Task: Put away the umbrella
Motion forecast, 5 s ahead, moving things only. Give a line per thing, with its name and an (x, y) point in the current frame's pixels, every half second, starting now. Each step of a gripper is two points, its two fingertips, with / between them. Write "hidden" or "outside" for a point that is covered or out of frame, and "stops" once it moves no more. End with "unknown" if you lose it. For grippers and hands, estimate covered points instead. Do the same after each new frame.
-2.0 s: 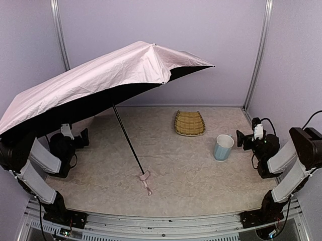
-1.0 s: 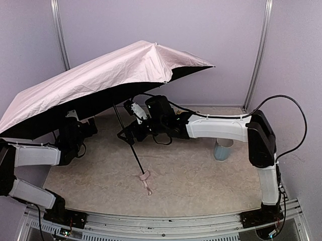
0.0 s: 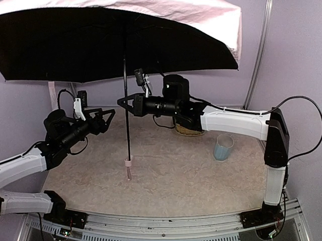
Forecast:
pink and black umbrella: (121, 44) (134, 36) (139, 38) (140, 42) (141, 45) (140, 48) (138, 47) (136, 47) (137, 50) (138, 54) (132, 56)
robot's left gripper: (102, 110)/(114, 111) (133, 123)/(137, 128) (138, 127)/(138, 127) (142, 144)/(143, 144) (146, 146)/(147, 146) (147, 145)/(147, 146) (147, 144)/(147, 144) (146, 142)/(147, 142) (146, 140)/(146, 140) (145, 137)/(146, 137) (143, 135)/(144, 136)
robot's right gripper: (120, 102)/(120, 102) (123, 92)/(123, 92) (123, 95)/(125, 94) (141, 62)/(145, 67) (140, 52)/(142, 57) (145, 47)/(146, 51) (144, 48)/(145, 52) (141, 45)/(142, 49) (139, 47)/(139, 48) (130, 59)/(141, 62) (134, 47)/(150, 47)

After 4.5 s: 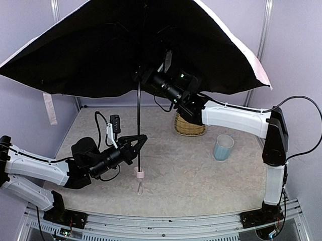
pink and black umbrella: (138, 55) (133, 56) (136, 57) (137, 58) (139, 60) (143, 66) (143, 72) (150, 85) (160, 93) (169, 101) (160, 107)
robot's left gripper: (145, 136)/(146, 136) (143, 135)/(144, 136) (143, 136)/(144, 136) (143, 136)/(144, 136) (143, 137)/(144, 138) (142, 143)/(142, 143) (139, 144)/(140, 145) (132, 133)/(140, 139) (78, 110)/(83, 109) (46, 85)/(55, 74) (110, 69)/(121, 69)
robot's right gripper: (129, 60)/(141, 62) (134, 46)/(150, 46) (132, 54)/(144, 54) (132, 52)/(146, 52) (135, 54)/(141, 53) (134, 75)/(139, 73) (137, 77)/(141, 75) (147, 66)/(151, 65) (181, 55)/(184, 55) (174, 58)/(177, 57) (141, 83)/(143, 81)

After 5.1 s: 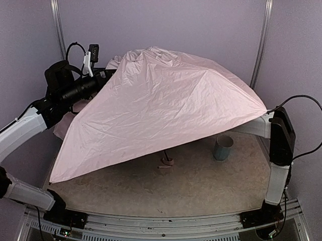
pink and black umbrella: (153, 108) (141, 105) (146, 135) (155, 143) (160, 122) (157, 111) (151, 143) (154, 143) (162, 125) (172, 91) (172, 73)
robot's left gripper: (117, 70)/(128, 72) (107, 47)/(117, 48) (126, 99)/(136, 104) (127, 129)/(136, 133) (111, 96)/(123, 103) (61, 77)/(74, 72) (68, 79)/(84, 74) (80, 81)/(99, 80) (75, 80)/(93, 79) (91, 86)/(107, 94) (91, 89)/(108, 98)
robot's right gripper: (136, 84)/(139, 82) (117, 65)/(120, 63) (127, 115)/(129, 113) (134, 136)/(135, 133) (140, 103)/(142, 101) (145, 64)/(147, 62) (138, 125)/(139, 123) (148, 154)/(148, 152) (151, 109)/(153, 107) (174, 98)/(176, 95) (165, 75)/(167, 71)

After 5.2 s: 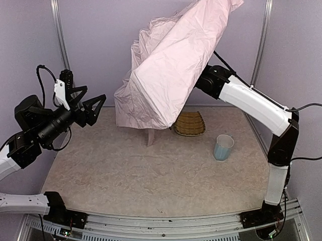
pink and black umbrella: (172, 66) (156, 106) (137, 148) (133, 157) (131, 158) (131, 158) (131, 159) (131, 159) (130, 160) (130, 160) (129, 153)
robot's left gripper: (87, 88)/(105, 97) (90, 93)/(109, 103) (113, 111)/(126, 129) (126, 127)/(135, 150) (112, 118)/(128, 135) (100, 111)/(117, 115) (108, 124)/(124, 124) (116, 141)/(131, 143) (118, 145)/(132, 148) stops
robot's right gripper: (168, 54)/(171, 51) (150, 112)/(150, 109) (145, 153)/(145, 149) (143, 167)/(145, 152) (153, 167)/(157, 152) (149, 169)/(149, 156) (149, 167)/(149, 158) (152, 168)/(153, 154) (135, 207)/(131, 181) (137, 214)/(133, 199) (132, 192)/(132, 192)

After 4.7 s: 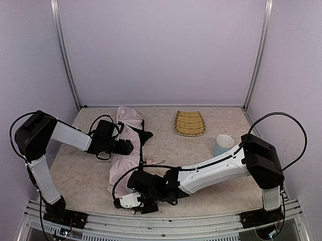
pink and black umbrella: (130, 160) (128, 148) (129, 145) (133, 144) (135, 144) (135, 145) (136, 147) (136, 148) (137, 149) (139, 148) (140, 148)
robot's left gripper: (118, 145)/(133, 148) (118, 147)/(132, 149) (120, 143)/(133, 146) (102, 119)/(118, 119) (111, 106)/(124, 119) (131, 138)/(143, 161) (138, 150)/(140, 154) (138, 152)/(138, 153) (128, 137)/(129, 137) (123, 136)/(123, 136) (131, 147)/(131, 147)
robot's right gripper: (136, 207)/(135, 201) (125, 159)/(125, 159) (138, 130)/(138, 130) (142, 136)/(142, 136) (145, 141)/(145, 141) (145, 153)/(145, 153) (143, 154)/(144, 153) (156, 127)/(162, 119) (141, 159)/(144, 155) (146, 167)/(148, 165) (156, 163)/(161, 159)

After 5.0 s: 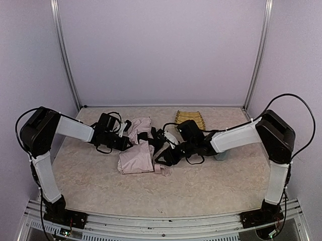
pink and black umbrella: (140, 148) (140, 148) (141, 148) (145, 153) (151, 159) (153, 162) (158, 156) (158, 154) (160, 154) (161, 157) (160, 160)
robot's left gripper: (132, 146)/(132, 146) (133, 147)/(133, 147) (132, 146)/(134, 147) (129, 120)/(138, 122) (123, 109)/(133, 112) (126, 148)/(136, 155) (136, 161)/(147, 169) (137, 163)/(147, 172) (139, 150)/(150, 159) (148, 166)/(158, 176) (145, 176)/(155, 187)
robot's right gripper: (155, 161)/(161, 156) (134, 167)/(136, 147) (139, 173)/(139, 158) (144, 181)/(145, 167) (146, 186)/(151, 173) (145, 186)/(154, 174) (151, 162)/(164, 150) (162, 152)/(174, 142) (180, 166)/(191, 160) (177, 169)/(188, 167) (176, 170)/(181, 169)

